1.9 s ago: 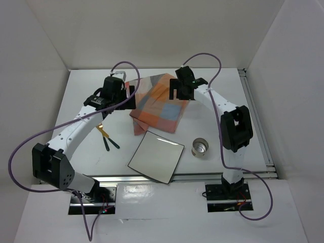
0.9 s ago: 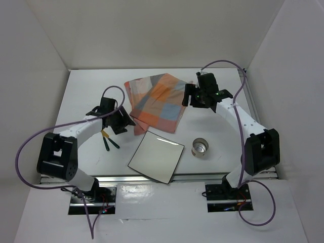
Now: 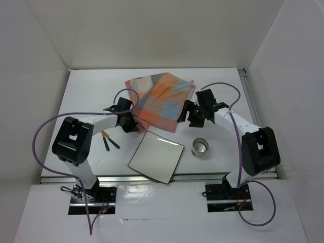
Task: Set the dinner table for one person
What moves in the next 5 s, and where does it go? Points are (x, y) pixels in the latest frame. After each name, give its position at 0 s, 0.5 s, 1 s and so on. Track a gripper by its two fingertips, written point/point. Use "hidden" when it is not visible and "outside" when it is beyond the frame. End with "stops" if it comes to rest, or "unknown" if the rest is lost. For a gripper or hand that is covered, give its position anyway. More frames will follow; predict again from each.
checkered cloth placemat: (158, 102) (159, 102) (159, 102) (158, 93) (162, 85) (163, 78) (159, 84) (156, 104) (156, 107) stops
robot's left gripper: (137, 130)/(137, 130) (134, 120)/(134, 120) (134, 121)/(134, 121) (123, 92)/(123, 92) (102, 64)/(102, 64) (107, 47)/(107, 47) (107, 63)/(107, 63) (107, 121)/(115, 116) (102, 107)/(113, 101) (121, 115)/(127, 113) (120, 116)/(130, 113)
robot's right gripper: (178, 121)/(189, 125) (170, 124)/(180, 129) (165, 129)/(169, 132) (182, 92)/(182, 92) (218, 55)/(218, 55) (214, 42)/(214, 42) (205, 59)/(205, 59) (193, 113)/(201, 119) (200, 100)/(210, 107) (205, 121)/(218, 128) (203, 129)/(216, 137)

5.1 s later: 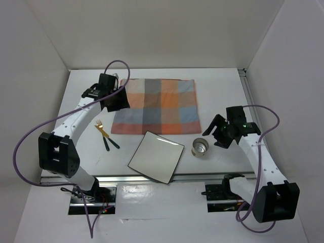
metal cup: (200, 147) (200, 147) (201, 135) (189, 87) (184, 82) stops
robot's left gripper: (119, 109)/(129, 107) (119, 107)/(129, 104) (119, 108)/(129, 105) (119, 102)/(129, 99) (119, 97)/(130, 94) (120, 99)/(131, 96) (116, 101)/(128, 98) (105, 110)/(118, 107) (106, 111)/(119, 107) (108, 109)/(121, 106) (109, 108)/(122, 104)
robot's right gripper: (203, 134)/(215, 144) (201, 145)/(210, 152) (208, 145)/(208, 145) (195, 89)/(195, 89) (188, 81)/(188, 81) (191, 86)/(191, 86) (183, 84)/(196, 89) (187, 69)/(202, 74) (182, 144)/(193, 147) (178, 149)/(185, 152) (175, 148)/(180, 150)

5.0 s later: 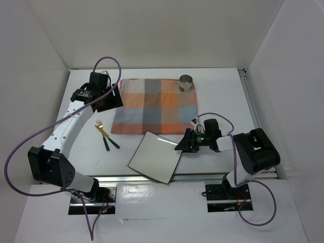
square white plate: (156, 157) (156, 157) (158, 150) (161, 124) (158, 110) (158, 103) (157, 101) (157, 100) (158, 104) stops
robot's left gripper: (109, 108)/(122, 104) (109, 108)/(122, 104) (109, 107)/(122, 104) (106, 96)/(120, 92) (105, 98)/(119, 93) (104, 100)/(117, 96) (103, 100)/(117, 96) (102, 102)/(116, 98) (102, 103)/(116, 99) (102, 103)/(116, 99) (103, 105)/(117, 102)
robot's right gripper: (175, 148)/(180, 150) (176, 149)/(177, 149) (179, 140)/(180, 141) (184, 121)/(184, 122) (176, 112)/(176, 113) (173, 106)/(174, 107) (172, 107)/(172, 108) (171, 108)/(171, 109) (172, 111)/(172, 112) (172, 113)/(173, 114) (171, 103)/(173, 117)

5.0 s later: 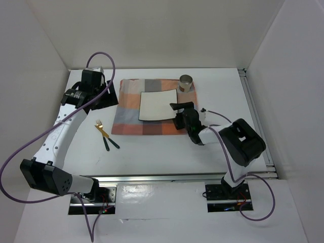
gold knife with dark handle: (107, 137) (107, 137) (107, 137) (107, 137) (107, 137) (107, 137) (106, 137) (106, 136) (123, 121) (175, 113) (189, 110)
robot's left gripper: (103, 105)/(117, 101) (106, 106)/(119, 102) (106, 105)/(120, 102) (99, 128)/(109, 123) (83, 131)/(92, 122) (76, 112)/(86, 102) (77, 115)/(88, 105) (81, 117)/(91, 107) (82, 117)/(92, 107) (85, 115)/(95, 105) (89, 114)/(100, 105)
robot's right gripper: (171, 104)/(173, 117) (171, 107)/(176, 121) (169, 105)/(176, 119) (151, 101)/(165, 104) (127, 137)/(138, 132) (112, 142)/(122, 134) (113, 147)/(116, 143) (114, 143)/(115, 142) (128, 132)/(130, 131) (183, 122)/(185, 123) (189, 121)/(191, 121)

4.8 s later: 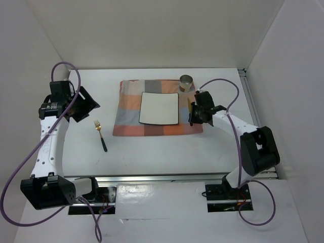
gold fork with dark handle: (101, 136) (101, 136) (101, 136) (101, 136) (101, 136) (101, 137) (101, 137) (107, 114) (125, 101) (131, 106) (132, 109)
robot's left gripper: (88, 114)/(99, 105) (90, 114)/(101, 106) (89, 115)/(101, 106) (90, 133)/(101, 124) (95, 141)/(104, 135) (98, 145)/(105, 139) (101, 145)/(105, 142) (102, 128)/(105, 127) (126, 103)/(129, 103) (129, 112)/(131, 112) (130, 114)/(134, 115)
robot's right gripper: (190, 121)/(192, 121) (187, 117)/(189, 117) (187, 117)/(190, 118) (183, 113)/(195, 115) (185, 103)/(198, 105) (185, 104)/(198, 105) (185, 104)/(198, 105) (186, 103)/(199, 105) (187, 101)/(200, 103) (188, 104)/(201, 106) (188, 104)/(203, 107)

